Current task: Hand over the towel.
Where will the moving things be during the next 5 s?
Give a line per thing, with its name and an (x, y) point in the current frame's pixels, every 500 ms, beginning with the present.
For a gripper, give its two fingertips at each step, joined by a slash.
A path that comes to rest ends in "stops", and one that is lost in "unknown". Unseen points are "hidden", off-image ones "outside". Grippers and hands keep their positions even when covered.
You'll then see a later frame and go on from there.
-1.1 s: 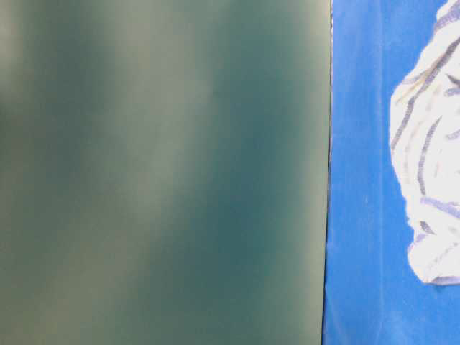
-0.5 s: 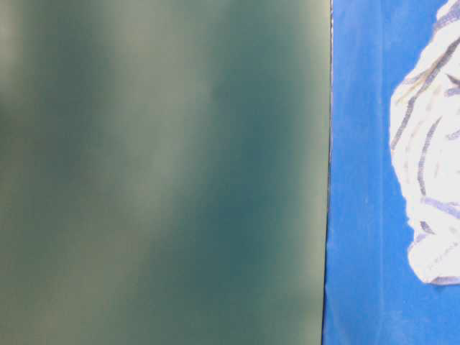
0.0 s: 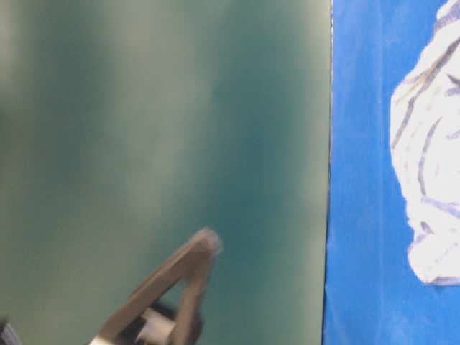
white towel with blue stripes: (433, 149) (433, 149) (437, 137) (384, 148) (298, 156) (184, 160) (184, 161) (185, 168) (179, 206) (180, 231) (180, 198)
left gripper: (214, 239)/(205, 232) (428, 189)/(421, 186) (459, 195)/(459, 188) (340, 186)/(335, 184) (209, 185)/(204, 188) (86, 196)/(89, 201) (85, 196)/(88, 201) (82, 197)/(86, 203) (69, 199)/(76, 205) (61, 200)/(70, 206) (54, 227)/(71, 225)
right gripper: outside outside outside outside outside outside (111, 36)/(126, 31) (128, 156)/(150, 145) (145, 216)/(156, 203) (157, 253)/(160, 241) (149, 207)/(152, 198)

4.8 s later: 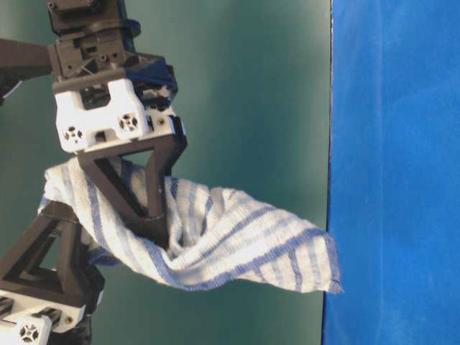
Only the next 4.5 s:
white towel with blue stripes: (188, 231) (168, 152) (161, 88) (324, 153) (384, 172) (408, 187) (424, 210) stops
left gripper: (62, 201)/(71, 207) (44, 261)/(71, 250) (23, 327)/(58, 302) (22, 331)/(57, 305) (29, 327)/(63, 302) (39, 324)/(71, 300) (45, 325)/(77, 302) (52, 327)/(82, 303) outside outside
right gripper: (160, 249)/(162, 240) (134, 150)/(138, 141) (125, 78)/(130, 70) (328, 160)/(323, 153) (419, 172)/(412, 167) (453, 181)/(447, 171) (218, 145)/(226, 138) (118, 83)/(136, 90) (99, 12)/(110, 9) outside

